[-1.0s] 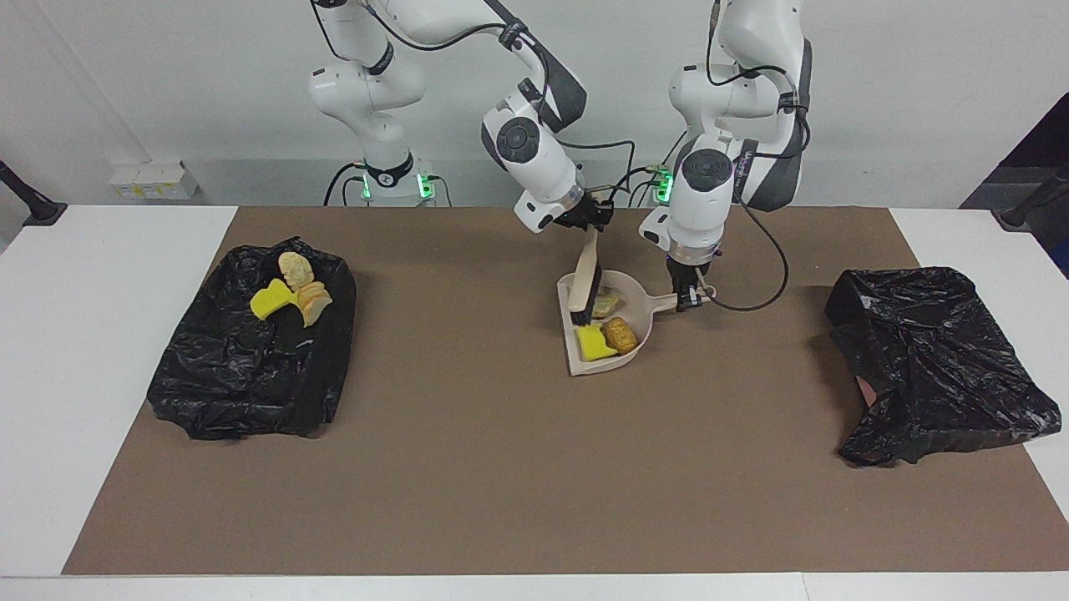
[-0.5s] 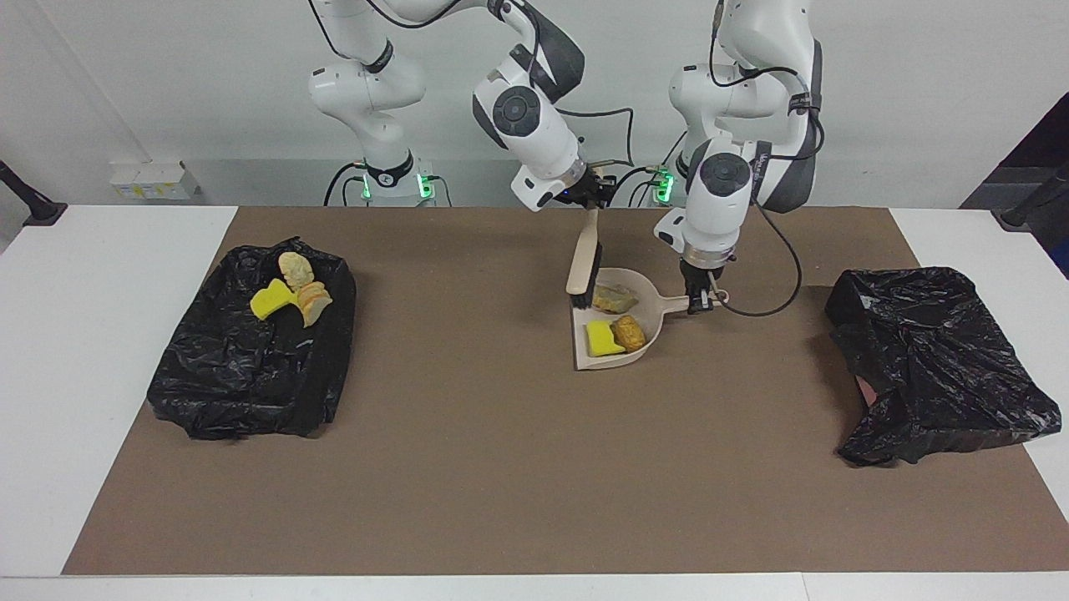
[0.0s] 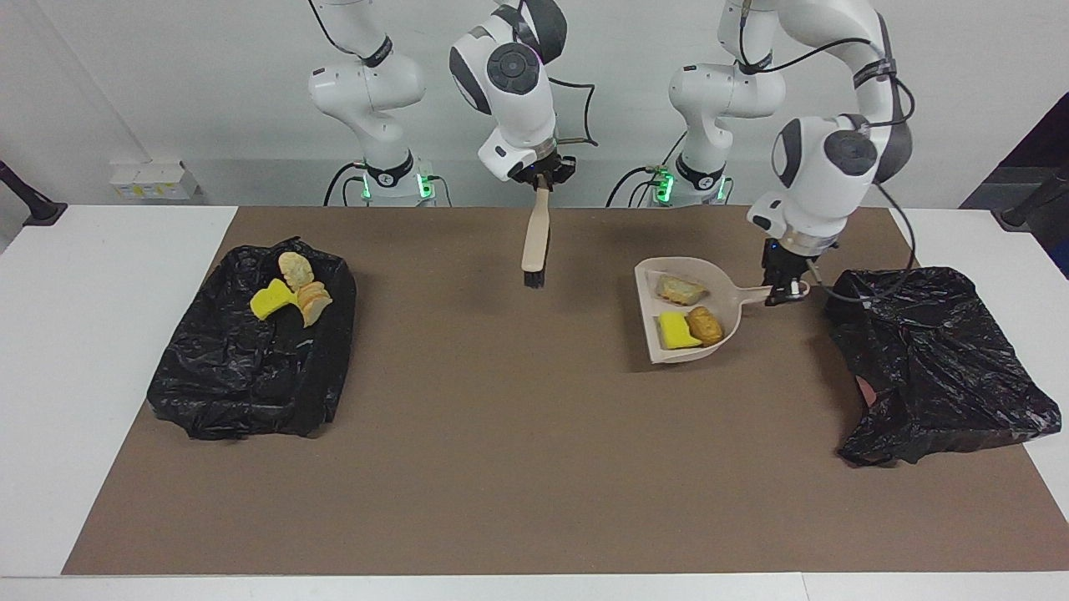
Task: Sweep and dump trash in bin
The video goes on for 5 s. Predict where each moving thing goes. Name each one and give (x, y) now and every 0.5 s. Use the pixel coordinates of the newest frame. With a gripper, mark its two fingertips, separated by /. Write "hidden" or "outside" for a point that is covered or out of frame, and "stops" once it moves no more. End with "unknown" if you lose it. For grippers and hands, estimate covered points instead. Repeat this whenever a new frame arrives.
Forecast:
beige dustpan: (692, 309) (767, 297) (964, 289) (994, 298) (1008, 289) (999, 278) (868, 328) (761, 366) (640, 405) (617, 409) (577, 406)
beige hand brush with black bristles: (536, 232) (540, 235) (562, 255) stops
yellow sponge piece: (676, 332) (758, 320) (964, 311) (961, 331) (936, 347) stops
golden brown bread roll: (705, 326) (786, 313) (994, 298) (993, 317) (961, 330) (967, 345) stops
pale bread piece: (680, 290) (750, 277) (934, 269) (953, 286) (933, 303) (950, 310) stops
robot's left gripper: (804, 281)/(809, 294) (925, 250)/(937, 261) (1045, 237)/(1060, 249) outside outside outside (942, 253)/(959, 264) (767, 289)/(785, 295) (634, 329)/(651, 330) (578, 333)/(593, 333) (562, 337)/(578, 338)
robot's right gripper: (536, 190)/(547, 190) (553, 207)/(564, 208) (557, 220)/(568, 220) (555, 223)/(567, 222) (529, 234)/(569, 233) (440, 273)/(486, 276) (330, 278)/(382, 282) (244, 219)/(302, 219) (226, 199)/(286, 199) stops

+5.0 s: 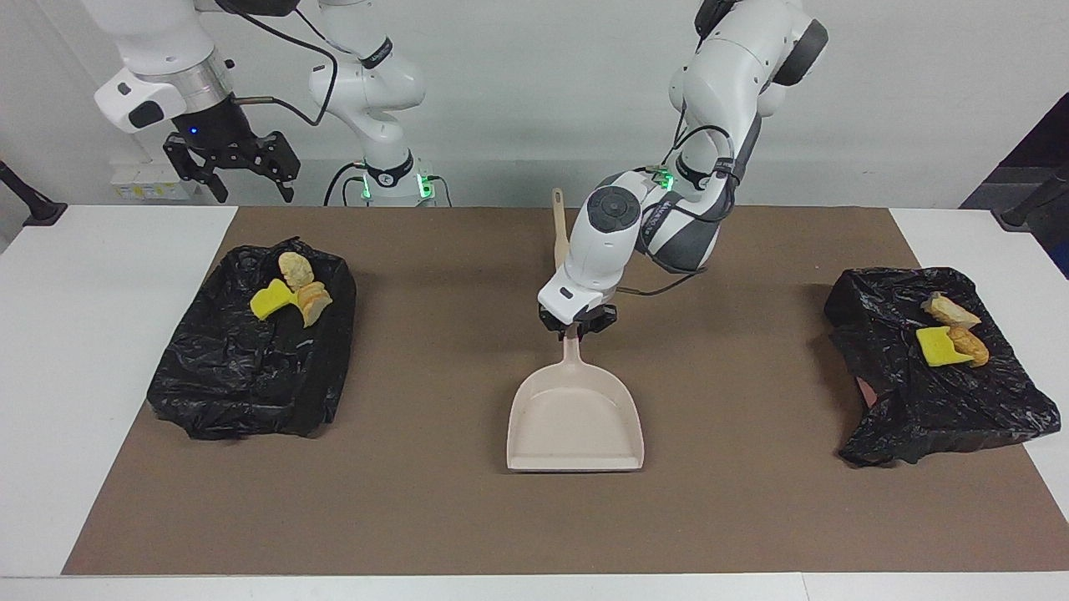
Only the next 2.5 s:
robot's left gripper: (562, 337)/(577, 338) (552, 333)/(590, 334) (614, 313)/(664, 310) (732, 240)/(789, 242) (808, 180)/(866, 187) (821, 178)/(881, 185)

